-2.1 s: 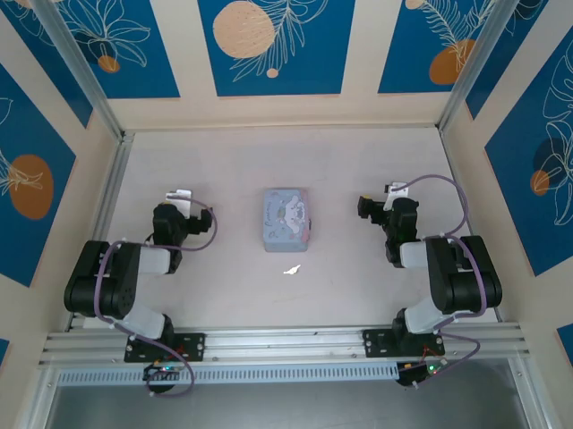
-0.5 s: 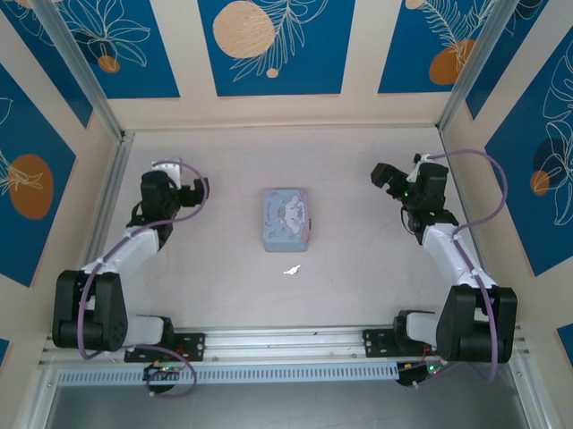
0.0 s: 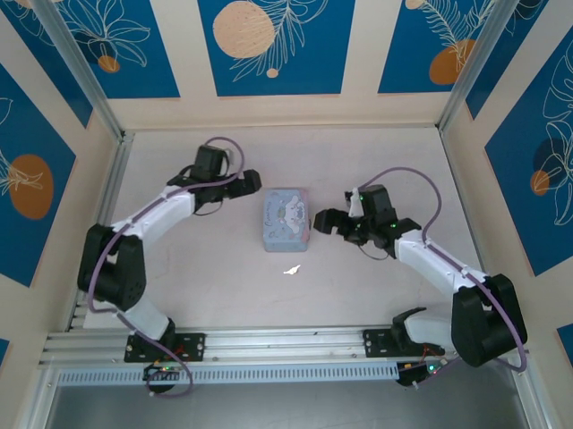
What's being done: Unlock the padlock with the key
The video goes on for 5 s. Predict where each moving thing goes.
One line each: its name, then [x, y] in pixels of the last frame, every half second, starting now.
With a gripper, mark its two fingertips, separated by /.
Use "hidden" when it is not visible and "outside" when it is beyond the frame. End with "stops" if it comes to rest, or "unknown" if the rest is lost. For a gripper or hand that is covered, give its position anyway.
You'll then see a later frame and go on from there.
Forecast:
light blue cartoon tin box: [286, 220] [287, 220] [282, 215] [272, 211] [273, 211] [275, 212] [280, 212] [288, 210] stops
small padlock: [310, 224] [311, 224] hidden [291, 226] [291, 226] [288, 230] stops
robot's left gripper: [228, 190]/[255, 183] [269, 190]/[294, 181] [268, 170]/[293, 160] [217, 177]/[242, 162] [221, 221]/[245, 205] [240, 222]/[264, 207] [250, 204]/[274, 191] [261, 201]/[285, 189] [254, 199]/[279, 190] [250, 202]/[276, 194] [261, 209]/[286, 201]
robot's right gripper: [317, 222]/[339, 230] [303, 241]/[326, 248] [269, 230]/[292, 236] [282, 186]/[301, 195] [284, 171]/[302, 181] [285, 188]/[302, 199] [294, 200]/[310, 212] [301, 205]/[317, 218] [306, 202]/[325, 214] [295, 234]/[315, 243] [290, 220]/[310, 230]

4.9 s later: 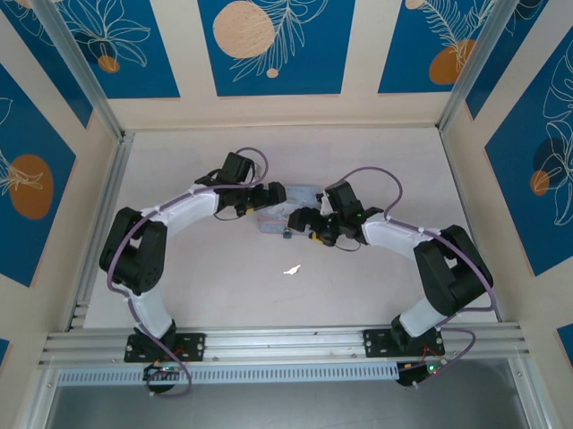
small silver keys: [292, 270] [292, 270] [292, 270] [292, 270] [292, 270] [293, 271] [295, 262] [298, 239] [301, 215] [296, 199] [293, 197]
robot's left gripper: [258, 208]/[283, 199] [263, 212]/[288, 203] [248, 206]/[274, 197] [239, 214]/[265, 204] [240, 215]/[265, 205] [240, 216]/[265, 205] [241, 216]/[265, 206] [247, 220]/[269, 205] [268, 218]/[279, 192] [290, 214]/[293, 189] [299, 203]/[299, 183]
robot's right gripper: [290, 225]/[310, 235] [291, 219]/[311, 229] [293, 251]/[309, 256] [300, 266]/[309, 271] [293, 262]/[302, 267] [294, 265]/[304, 270] [294, 264]/[295, 264] [303, 243]/[304, 244] [306, 211]/[307, 212] [299, 190]/[299, 190] [294, 192]/[295, 192]

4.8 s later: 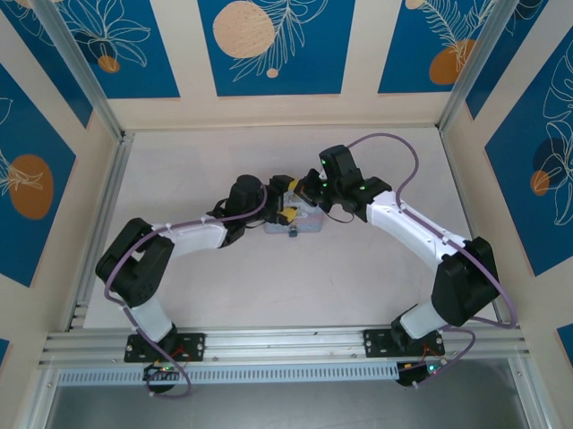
small silver keys: [294, 197] [292, 197] [294, 199] [296, 200] [298, 202] [295, 193] [293, 186] [285, 183] [280, 179] stops
robot's left gripper: [297, 208]/[297, 185] [299, 199]/[298, 183] [297, 202]/[297, 189] [297, 201]/[297, 191] [297, 199]/[297, 194] [294, 195]/[294, 195] [295, 168]/[295, 168] [281, 172]/[281, 172] [275, 168]/[275, 168] stops
robot's right gripper: [296, 191]/[297, 191] [294, 192]/[295, 193] [298, 198]/[298, 198] [300, 196]/[300, 197] [303, 198]/[304, 198] [309, 199]/[318, 207] [317, 187]/[324, 196] [302, 167]/[305, 173] [282, 165]/[284, 170] [278, 169]/[280, 174] [278, 170]/[279, 175]

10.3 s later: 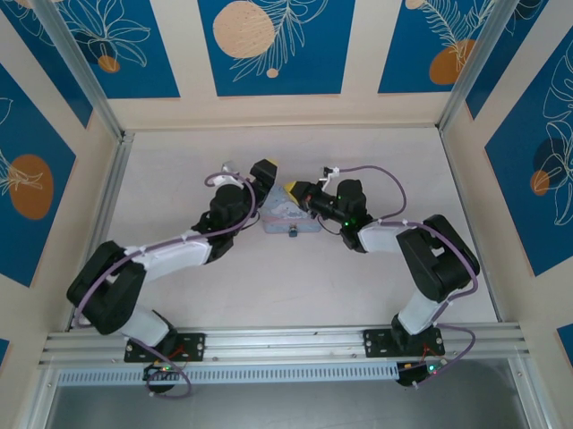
small silver keys: [284, 190] [295, 190] [302, 197] [306, 200] [306, 202] [307, 205] [308, 209] stops
robot's left gripper: [267, 180]/[274, 163] [248, 181]/[265, 158] [253, 185]/[272, 155] [251, 169]/[269, 137] [243, 167]/[262, 136] [250, 214]/[275, 195] [269, 236]/[292, 231] [284, 235]/[304, 233] [288, 225]/[309, 225] [282, 228]/[303, 232] [289, 222]/[308, 227]
robot's right gripper: [287, 186]/[287, 187] [298, 186]/[298, 187] [304, 191]/[304, 191] [309, 192]/[309, 193] [309, 193]/[309, 193] [309, 196]/[310, 196] [311, 204]/[311, 204] [313, 211]/[314, 211] [313, 208]/[314, 209] stops

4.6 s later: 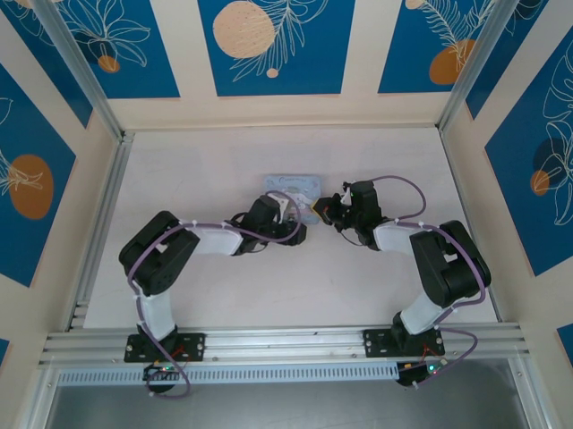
small silver keys: [309, 209] [309, 209] [309, 209] [309, 208] [309, 207] [309, 207] [309, 206] [309, 206] [310, 208] [311, 222] [311, 240]
robot's left gripper: [283, 227]/[304, 232] [291, 221]/[310, 225] [296, 220]/[314, 219] [295, 220]/[309, 215] [296, 220]/[307, 215] [296, 221]/[305, 216] [296, 219]/[302, 216] [297, 218]/[300, 216] [299, 217]/[300, 216] [296, 218]/[296, 218] [293, 223]/[294, 223]
robot's right gripper: [313, 206]/[314, 206] [313, 205]/[313, 206] [313, 205]/[313, 205] [313, 204]/[314, 205] [313, 204]/[314, 204] [313, 203]/[313, 203] [313, 203]/[313, 203] [313, 203]/[313, 203] [313, 203]/[314, 203] [316, 224]/[317, 224] [314, 241]/[314, 241]

